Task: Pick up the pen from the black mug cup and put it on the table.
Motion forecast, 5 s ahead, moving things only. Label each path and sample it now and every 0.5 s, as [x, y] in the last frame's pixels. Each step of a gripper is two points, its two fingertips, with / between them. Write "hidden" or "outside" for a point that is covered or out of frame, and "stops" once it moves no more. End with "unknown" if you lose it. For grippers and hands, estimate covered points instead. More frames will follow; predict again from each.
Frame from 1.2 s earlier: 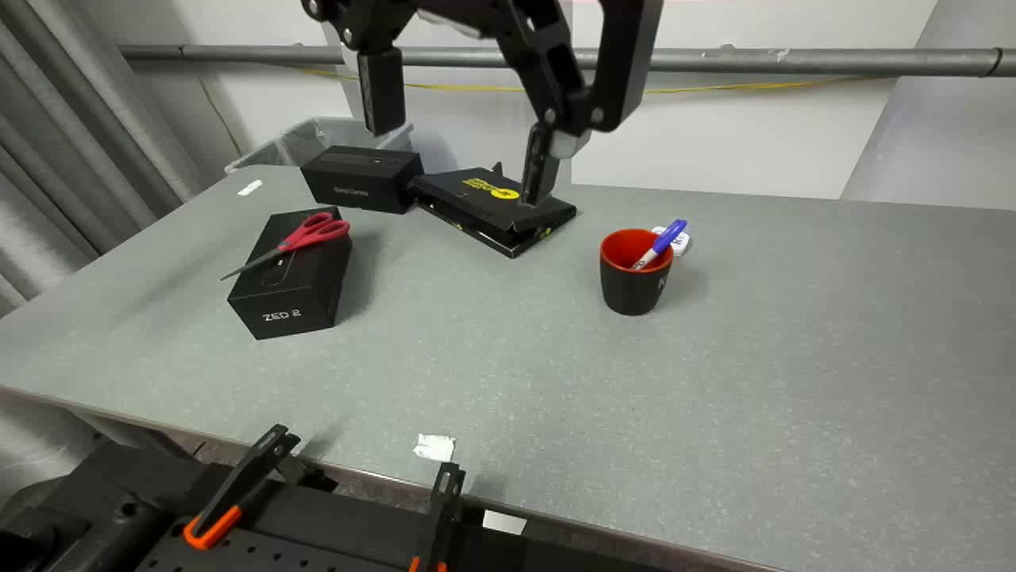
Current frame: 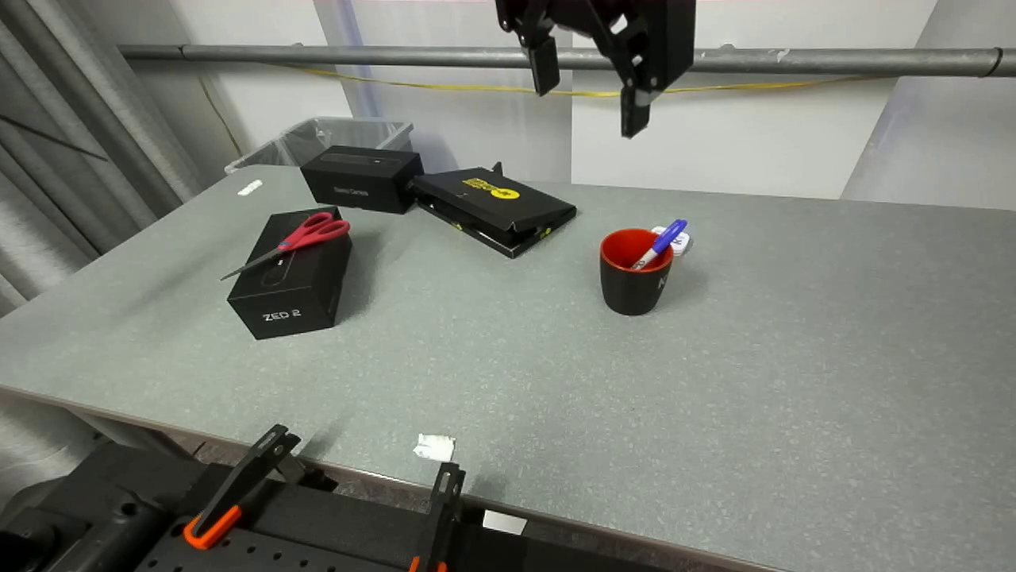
white pen with blue cap: [651, 256] [651, 256] [651, 256] [651, 256] [651, 256] [651, 256] [651, 256] [651, 256] [650, 256] [648, 248] [657, 184]
black two-finger gripper: [546, 92]/[629, 135] [586, 117]/[659, 160] [627, 141]/[689, 185] [659, 162]/[712, 206] [659, 172]/[707, 214] [654, 184]/[701, 224] [648, 197]/[696, 232] [649, 214]/[686, 244] [666, 227]/[682, 243] [674, 217]/[687, 227] [689, 142]/[703, 155]

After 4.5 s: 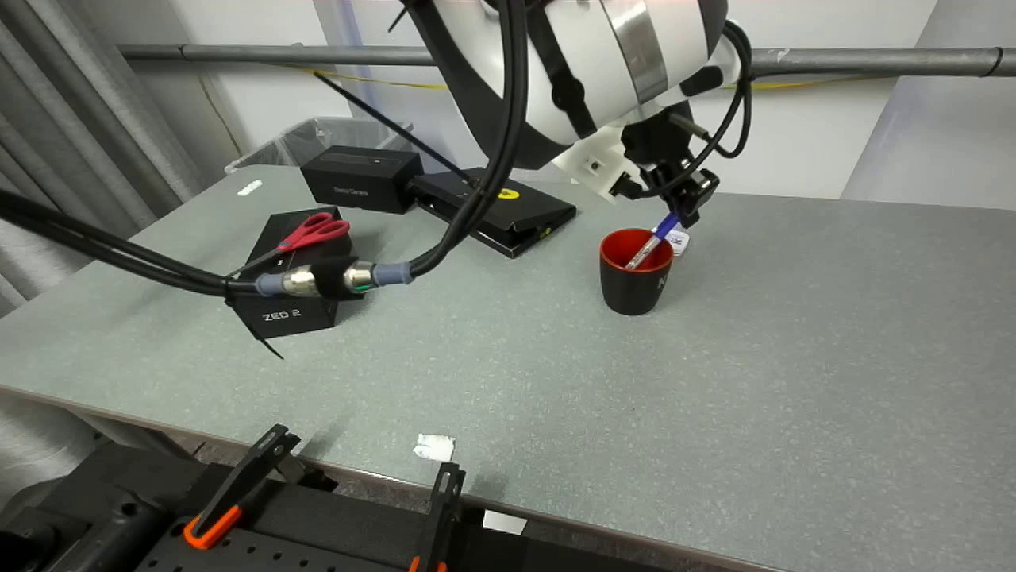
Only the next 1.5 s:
white pen with blue cap: [648, 248] [658, 179] [565, 233] [465, 296]
black two-finger gripper: [675, 216]/[687, 226] [690, 137]/[704, 150] [592, 192]/[606, 204] [486, 256]/[499, 268]

